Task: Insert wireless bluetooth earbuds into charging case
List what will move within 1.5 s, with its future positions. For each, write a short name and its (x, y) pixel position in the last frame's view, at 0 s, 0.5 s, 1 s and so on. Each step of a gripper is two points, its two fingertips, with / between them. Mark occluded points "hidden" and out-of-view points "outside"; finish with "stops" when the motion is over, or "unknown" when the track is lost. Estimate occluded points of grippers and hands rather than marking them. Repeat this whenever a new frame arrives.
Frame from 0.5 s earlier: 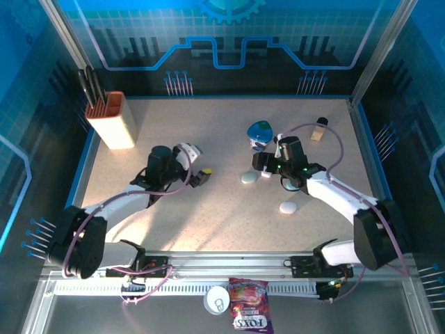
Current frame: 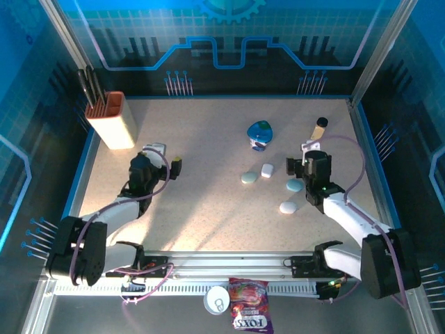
robot's left gripper: (153, 151)/(177, 157) (145, 155)/(168, 156) stops

